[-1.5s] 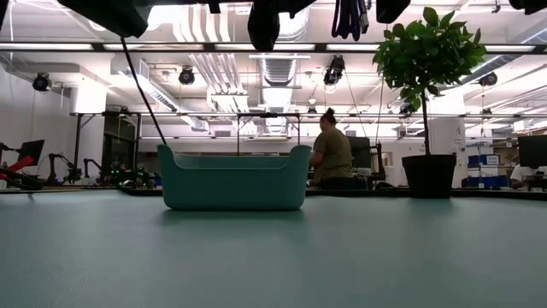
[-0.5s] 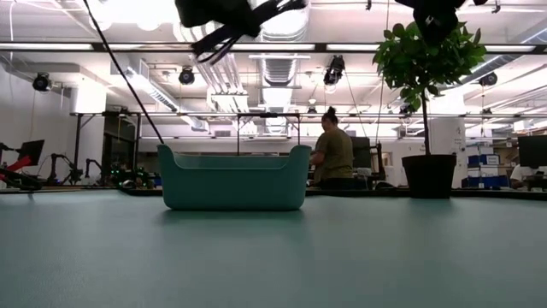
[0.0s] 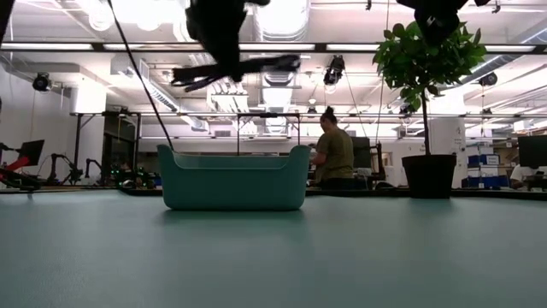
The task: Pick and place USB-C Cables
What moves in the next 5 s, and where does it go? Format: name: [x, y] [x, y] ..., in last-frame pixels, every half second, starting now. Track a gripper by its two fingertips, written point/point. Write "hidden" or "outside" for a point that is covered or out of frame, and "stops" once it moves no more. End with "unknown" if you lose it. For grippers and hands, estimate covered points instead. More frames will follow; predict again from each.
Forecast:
bundled black USB-C cable: [236, 71] [240, 89] [244, 108] [242, 130] [234, 151] [232, 163] [231, 170] [231, 170] hidden hidden hidden
left gripper: [238, 80]/[237, 81] [240, 99]/[239, 100] [243, 118]/[242, 118] [240, 140]/[239, 140] [231, 161]/[231, 160] [226, 172]/[227, 170] [224, 180]/[225, 178] [224, 180]/[225, 178] [225, 170]/[230, 166] [235, 106]/[238, 105] [209, 37]/[213, 34]

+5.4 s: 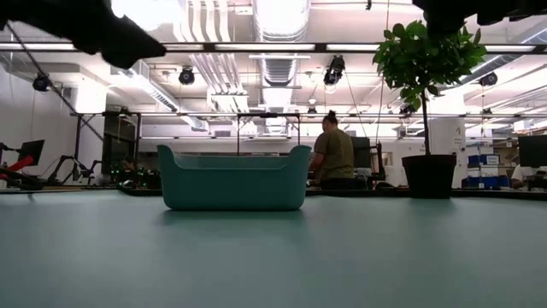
left gripper: [163, 53]/[166, 50] [144, 69]/[148, 70] [131, 59]/[136, 62] [128, 65]/[133, 67] [129, 66]/[134, 69] [130, 68]/[135, 70] [131, 73]/[136, 75] [132, 78]/[137, 80] [133, 83]/[137, 86] [134, 89]/[138, 91] [134, 94]/[138, 96]
right gripper: [415, 0]/[412, 3] [448, 0]/[444, 1] [475, 0]/[472, 1] [468, 4]/[463, 6] [464, 6]/[460, 8] [446, 32]/[442, 35] stops

